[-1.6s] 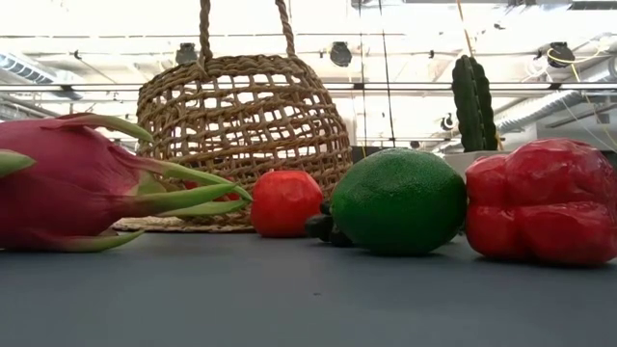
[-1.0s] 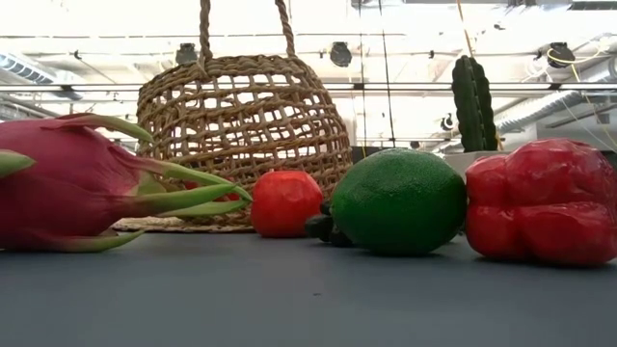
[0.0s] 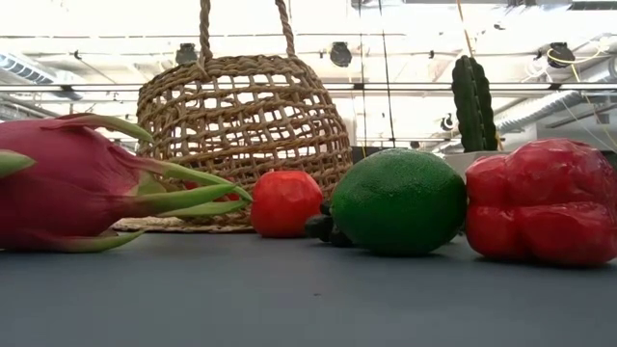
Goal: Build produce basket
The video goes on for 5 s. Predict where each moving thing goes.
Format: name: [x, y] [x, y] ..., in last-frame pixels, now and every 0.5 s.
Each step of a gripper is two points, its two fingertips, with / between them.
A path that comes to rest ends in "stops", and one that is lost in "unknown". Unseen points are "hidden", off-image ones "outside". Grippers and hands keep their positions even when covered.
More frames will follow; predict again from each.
red apple: hidden hidden hidden hidden [240, 58] [253, 94] [261, 120] [262, 125] [276, 147] [291, 168] [305, 189]
robot's left gripper: outside outside outside outside [231, 64]/[247, 55] [242, 96]/[257, 92] [248, 118]/[262, 119] [251, 122]/[264, 124] [249, 123]/[263, 125] [242, 88]/[257, 81] [217, 10]/outside

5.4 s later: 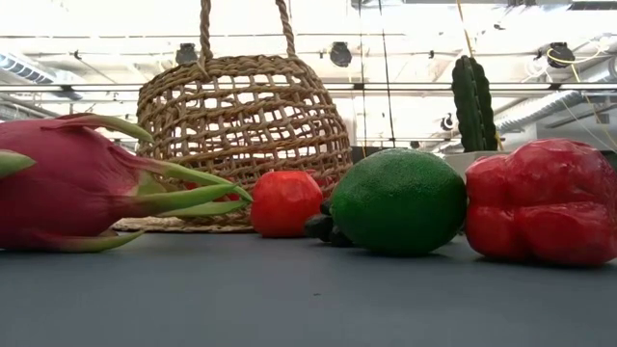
robot's right gripper: outside outside outside/[428, 22] [562, 53]/[525, 105] [598, 53]/[555, 107] [398, 124]/[402, 137] [372, 146]/[375, 153] [369, 153]/[378, 172] [375, 163]/[384, 178] [377, 177]/[386, 194] [381, 177]/[389, 198]

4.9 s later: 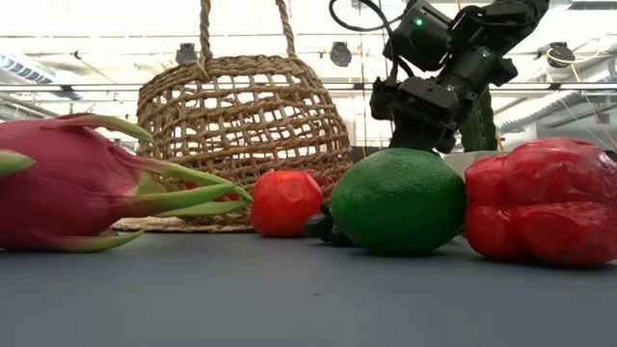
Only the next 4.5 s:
round red fruit: hidden hidden [371, 121] [364, 56] hidden hidden hidden hidden hidden hidden
robot's right gripper: [381, 177]/[389, 198] [379, 177]/[387, 196] [365, 88]/[366, 133] outside/[343, 16] outside outside outside outside outside outside

